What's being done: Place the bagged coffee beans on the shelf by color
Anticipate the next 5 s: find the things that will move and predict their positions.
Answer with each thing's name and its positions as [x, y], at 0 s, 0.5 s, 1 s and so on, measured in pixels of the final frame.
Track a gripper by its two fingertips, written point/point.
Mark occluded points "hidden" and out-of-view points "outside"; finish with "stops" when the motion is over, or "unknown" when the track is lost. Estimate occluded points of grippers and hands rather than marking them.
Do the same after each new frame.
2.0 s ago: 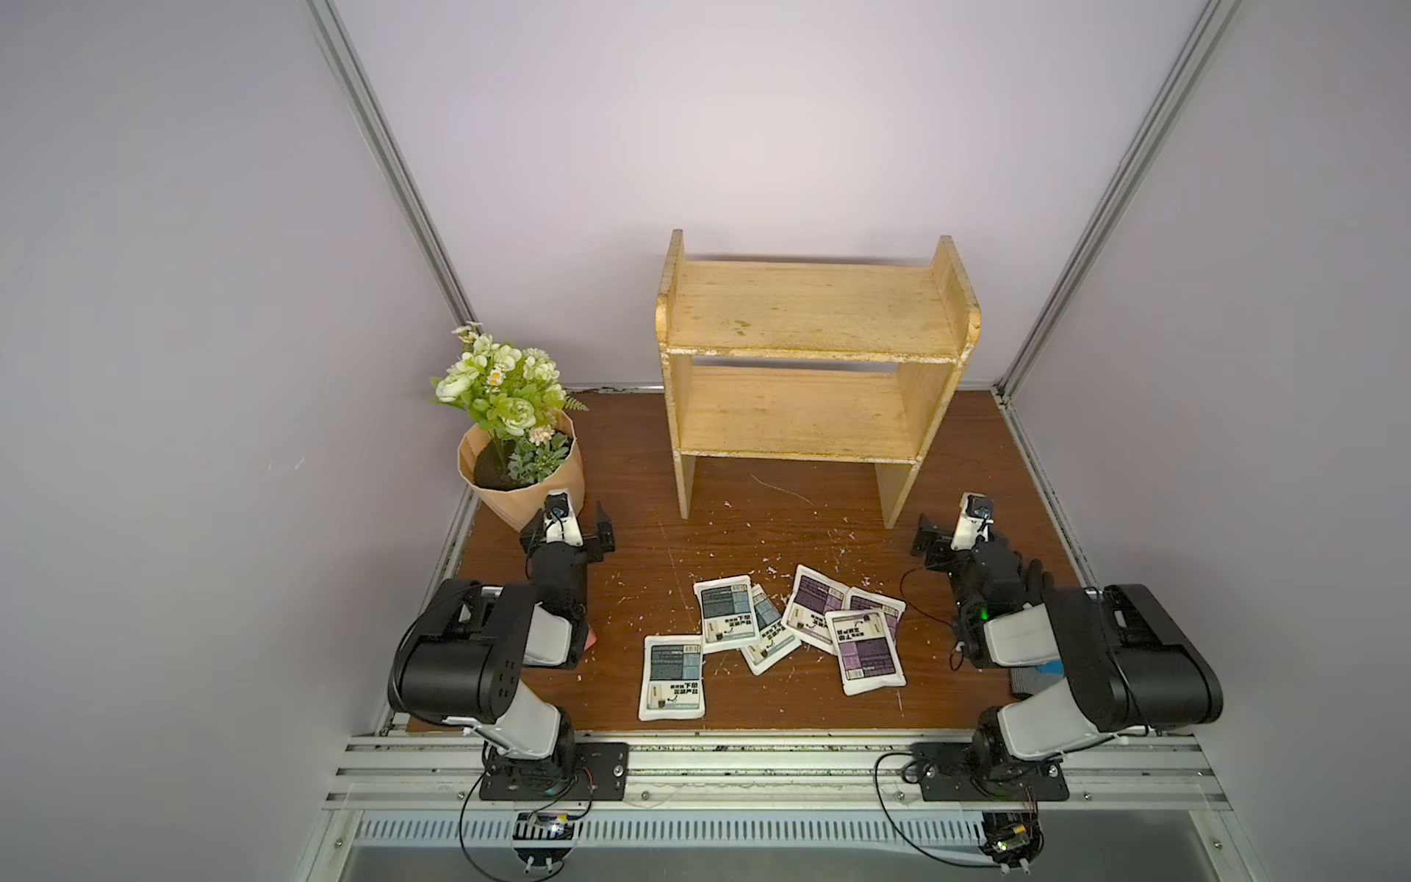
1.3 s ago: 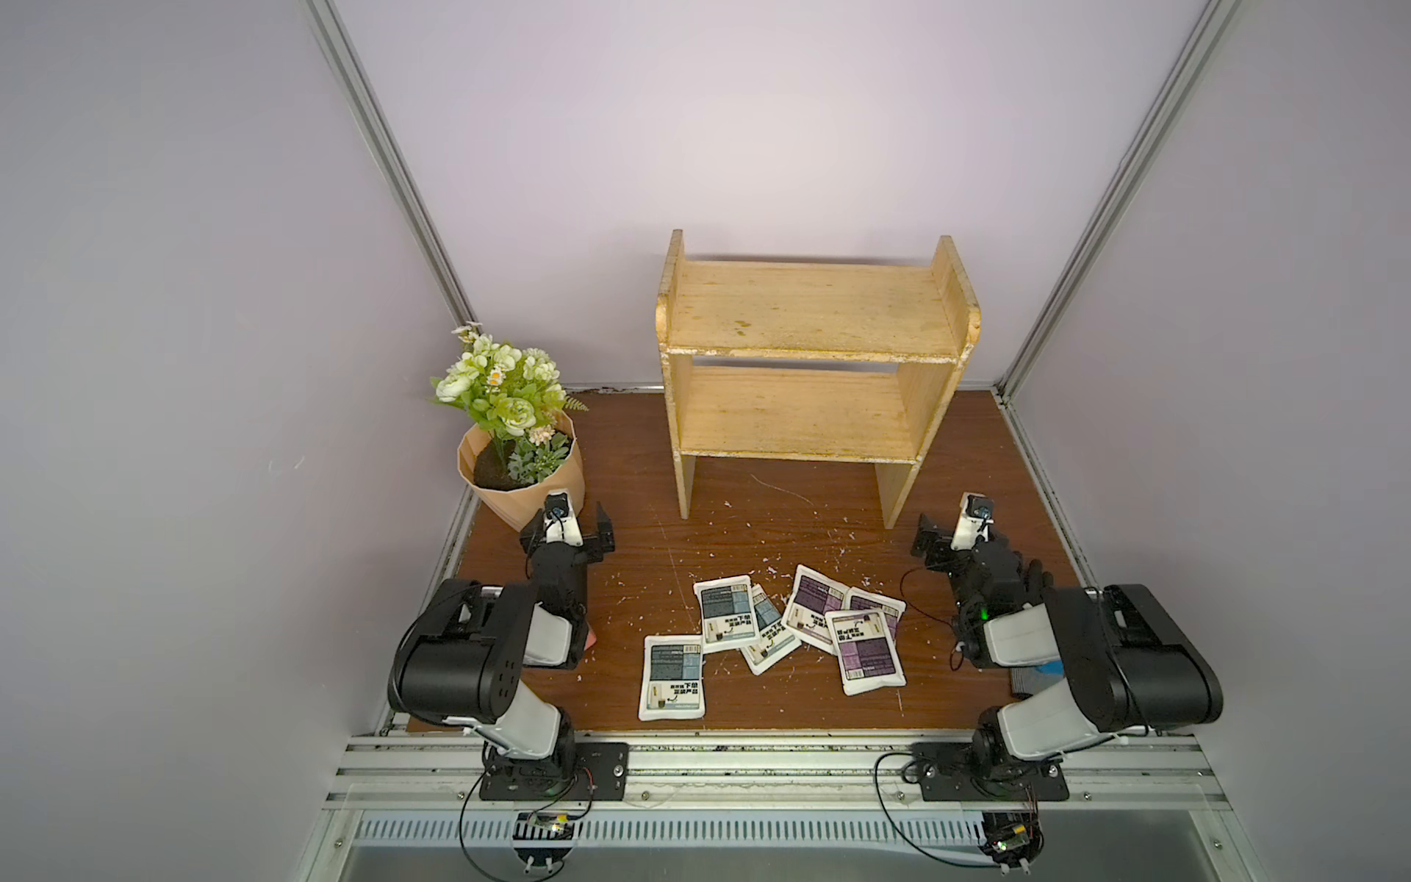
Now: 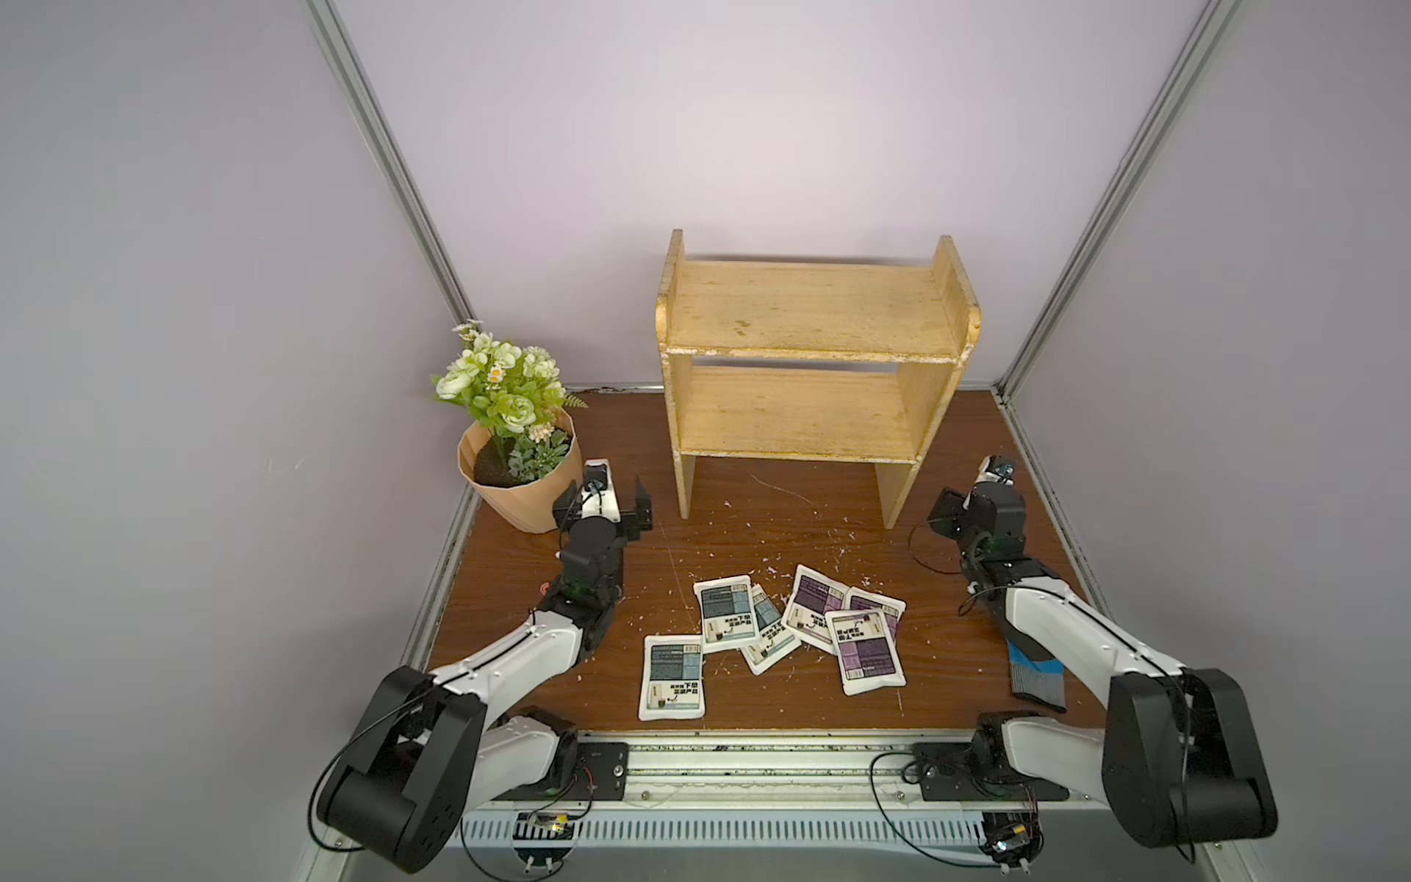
purple coffee bag: [864, 650] [864, 650] [864, 650] [864, 650] [864, 650] [851, 648] [849, 653] [845, 626] [834, 549] [821, 518] [809, 483]
robot's left gripper: [577, 482]/[634, 478] [728, 555]/[778, 583] [792, 600]/[831, 637] [804, 628]/[842, 664] [811, 632]/[846, 664] [823, 647]/[846, 668] [829, 666]/[829, 666] [825, 649]/[825, 649] [814, 563]/[814, 563] [793, 524]/[793, 524] [789, 500]/[789, 500]
robot's right gripper: [940, 491]/[974, 502] [911, 572]/[941, 589] [881, 639]/[904, 652] [878, 641]/[900, 654] [871, 645]/[891, 657] [861, 651]/[870, 655] [857, 654]/[868, 660] [856, 622]/[877, 630] [836, 550]/[849, 556] [829, 519]/[836, 523] [813, 511]/[819, 513]

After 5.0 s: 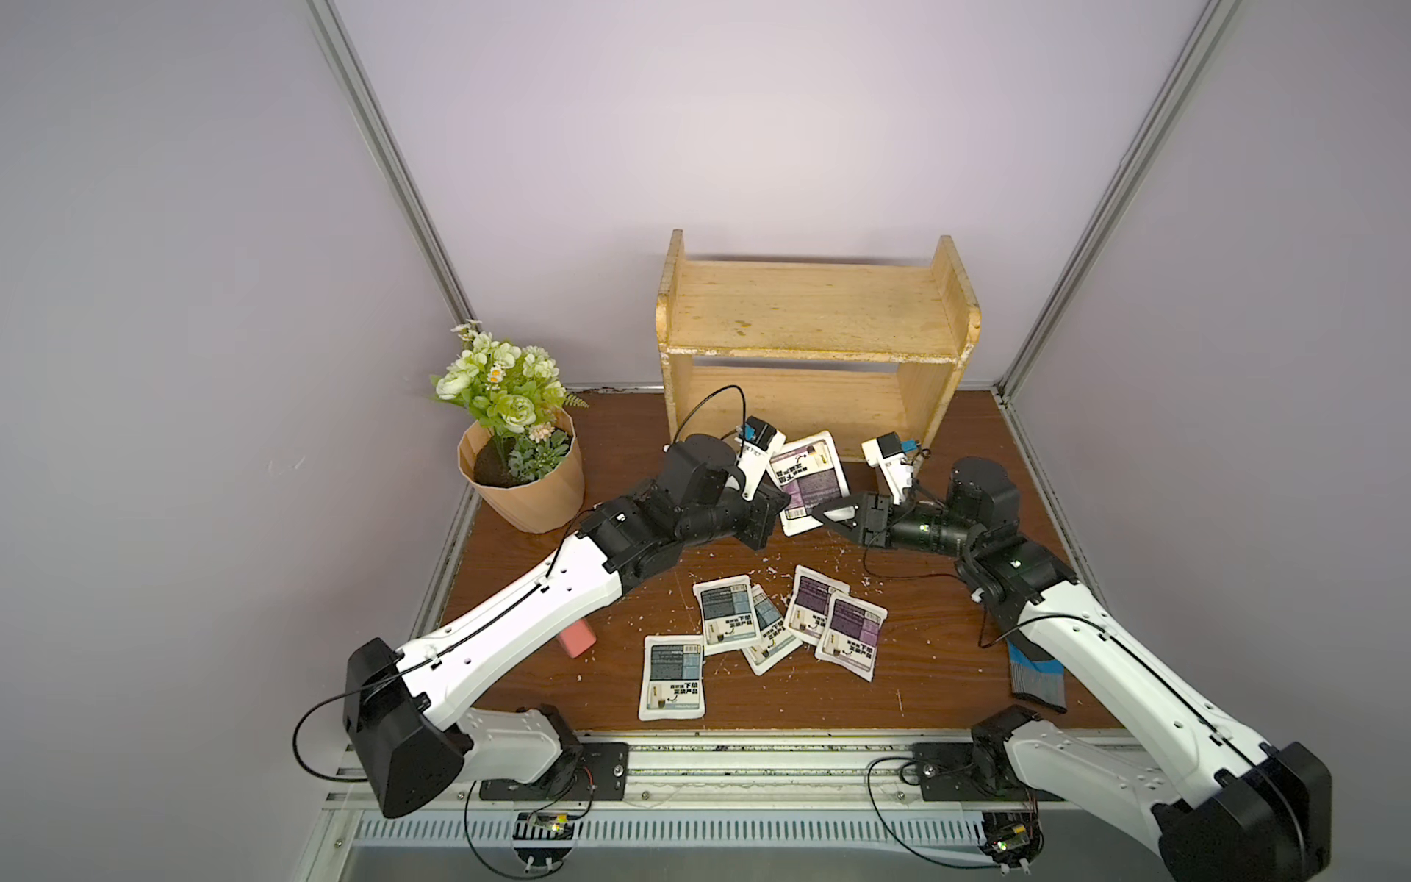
purple coffee bag: [809, 483] [800, 485] [800, 485] [786, 451] [768, 384] [748, 288] [743, 247] [725, 282] [714, 302] stops
robot's left gripper: [789, 500]/[789, 500] [782, 502]/[782, 502] [770, 496]/[783, 505] [738, 464]/[757, 475] [724, 406]/[747, 418] [704, 374]/[731, 383] [702, 437]/[725, 444] [700, 448]/[720, 454] stops
robot's right gripper: [813, 511]/[819, 513] [815, 508]/[817, 509] [814, 507]/[815, 508] [802, 486]/[803, 485] [795, 402]/[796, 402] [754, 310]/[755, 311] [754, 257]/[755, 260] [731, 299]/[731, 301] [721, 291]/[727, 314] [721, 295]/[738, 321] [724, 313]/[753, 331]

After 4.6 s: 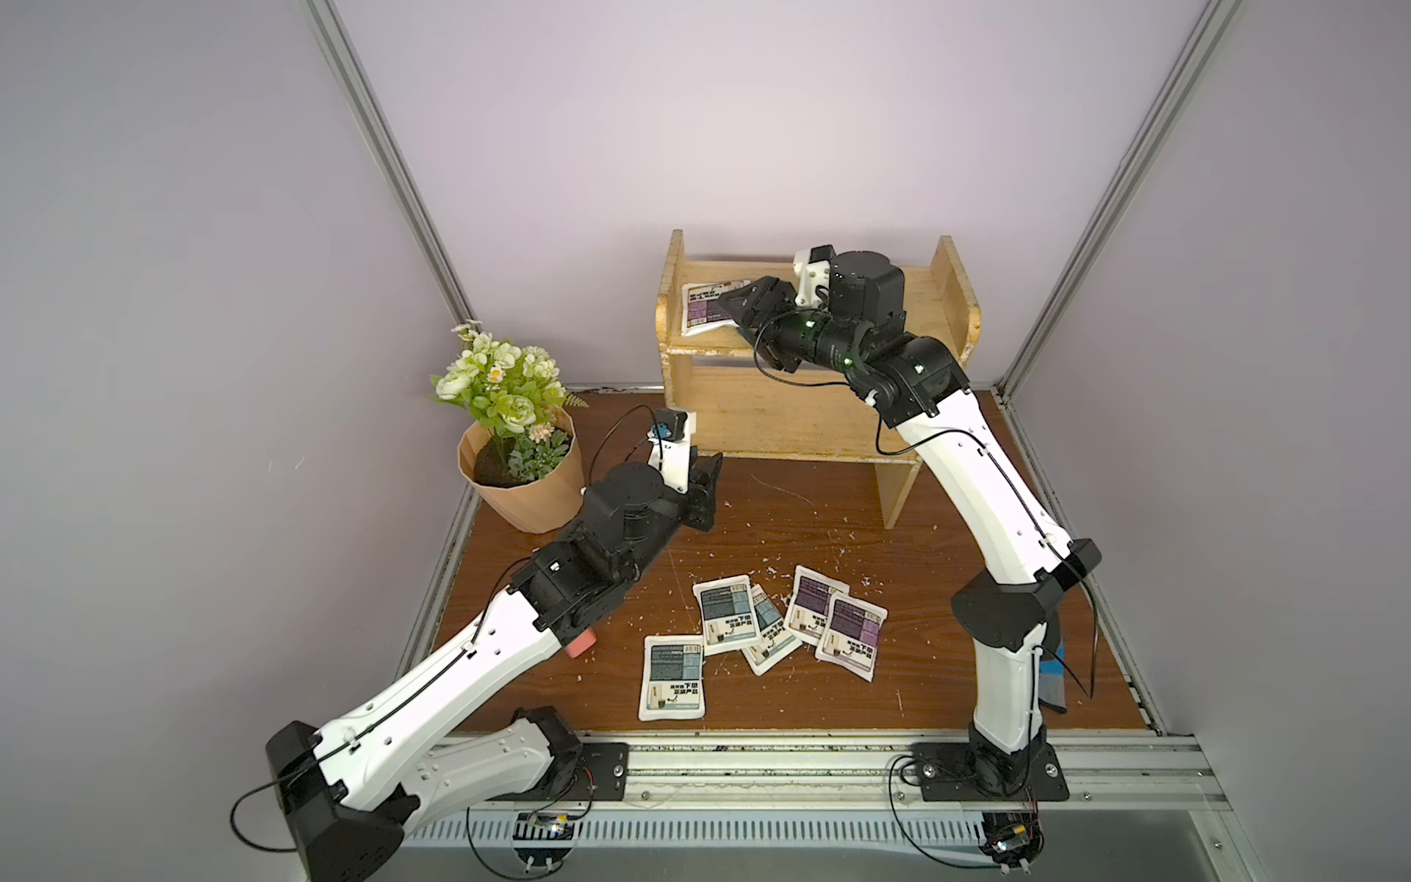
robot's left gripper: [698, 449]/[719, 455] [697, 450]/[720, 456] [701, 457]/[726, 465] [768, 560]/[788, 573] [804, 599]/[823, 618] [805, 616]/[825, 635] [810, 619]/[830, 639] [817, 620]/[840, 643] [823, 624]/[845, 647] [822, 618]/[843, 639] [830, 627]/[830, 627]
robot's right gripper: [722, 297]/[740, 322] [729, 312]/[760, 330] [792, 339]/[834, 350] [849, 559]/[886, 557] [856, 636]/[885, 648] [855, 638]/[878, 655] [858, 635]/[880, 652] [855, 642]/[876, 657] [852, 632]/[870, 644] stops

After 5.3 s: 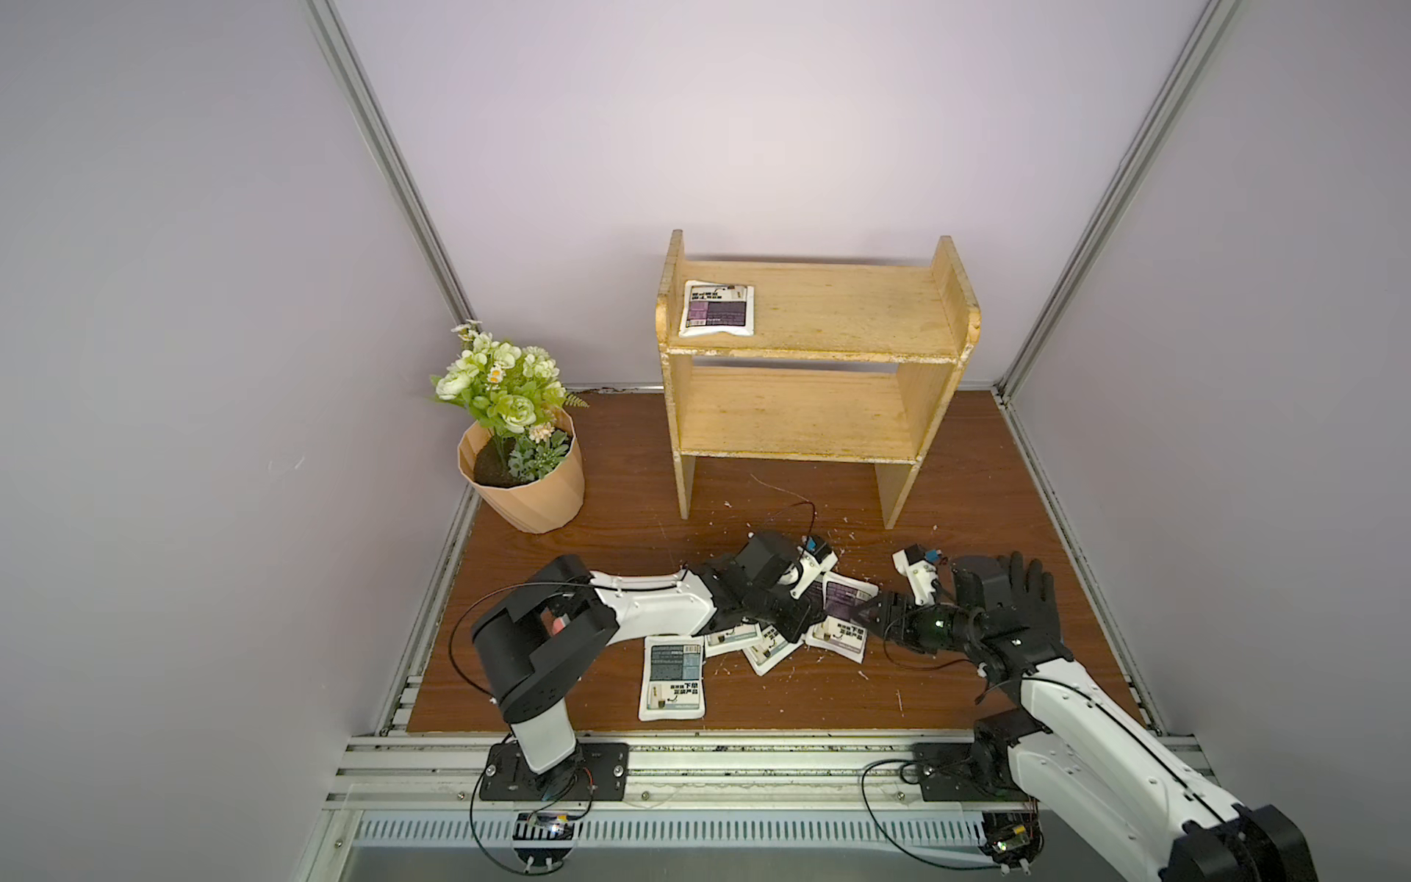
purple coffee bag: [840, 617] [840, 567] [838, 547] [841, 539] [845, 526] [836, 487] [822, 416] [815, 342] [811, 310] [808, 292] [811, 306]
robot's left gripper: [825, 617]/[825, 617] [824, 573]/[824, 573] [819, 553]/[819, 553] [822, 544]/[822, 544] [823, 537]/[823, 537] [824, 505]/[828, 509] [817, 462]/[828, 473] [759, 403]/[788, 416] [735, 460]/[765, 468] stops
robot's right gripper: [849, 611]/[866, 620] [854, 578]/[869, 583] [853, 564]/[861, 567] [849, 555]/[854, 557] [846, 554]/[846, 554] [831, 517]/[831, 517] [824, 483]/[825, 482] [818, 350]/[820, 349] [819, 294]/[821, 296] [808, 305]/[810, 309] [806, 292]/[823, 318]

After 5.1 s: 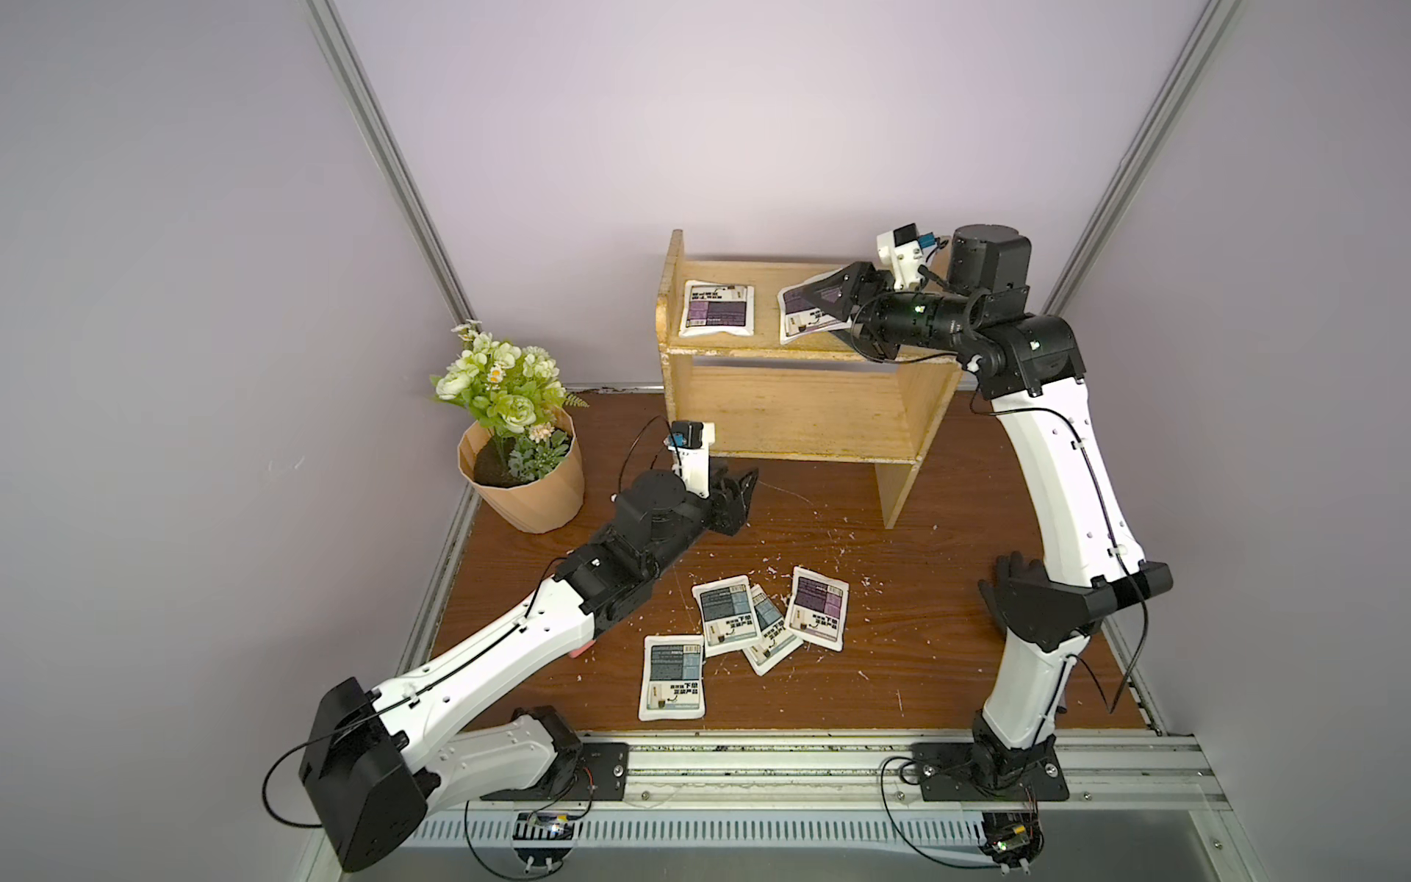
purple coffee bag: [816, 609] [816, 609] [816, 609] [816, 609] [816, 609] [816, 609] [811, 606] [802, 602] [797, 594] [806, 545] [815, 505]
robot's left gripper: [729, 464]/[757, 470] [733, 462]/[760, 467] [736, 464]/[763, 469] [747, 491]/[774, 500] [789, 585]/[813, 603] [781, 587]/[805, 601] [782, 596]/[805, 608] [793, 598]/[815, 610] [799, 603]/[801, 604] [808, 546]/[810, 547] [818, 514]/[820, 515]
robot's right gripper: [808, 289]/[829, 319] [792, 308]/[838, 322] [805, 319]/[859, 322] [876, 404]/[929, 400] [834, 588]/[867, 590] [836, 609]/[854, 613] [825, 609]/[840, 613] [815, 613]/[826, 616] [814, 609]/[830, 613] [832, 568]/[848, 565] [835, 512]/[842, 505]

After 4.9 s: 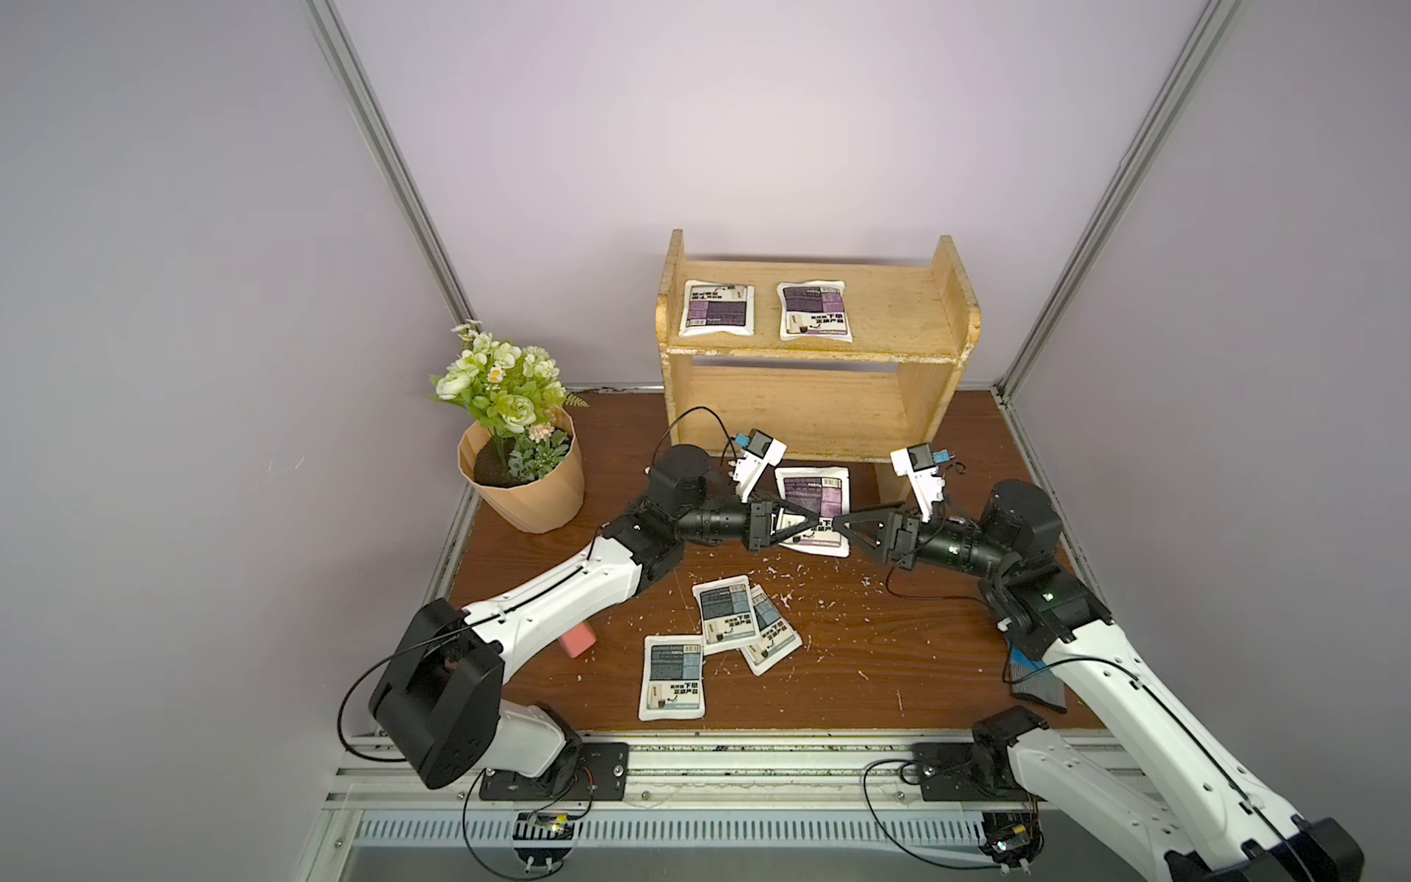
purple coffee bag: [814, 512] [822, 478] [820, 465] [818, 454] [831, 439] [862, 337] [880, 297] [890, 296] [898, 305] [898, 314] [894, 319]
robot's left gripper: [816, 520]/[817, 521] [824, 488]/[825, 488] [824, 474]/[825, 475] [823, 465]/[824, 466] [816, 462]/[823, 468] stops
robot's right gripper: [835, 521]/[843, 515] [836, 495]/[838, 492] [838, 485]/[840, 482] [835, 482]/[835, 481] [843, 467]/[843, 467] [878, 369]/[879, 368] [893, 303]/[895, 303] [897, 308]/[900, 308] [895, 313]/[907, 316] [889, 318]/[918, 323] [886, 328]/[930, 333]

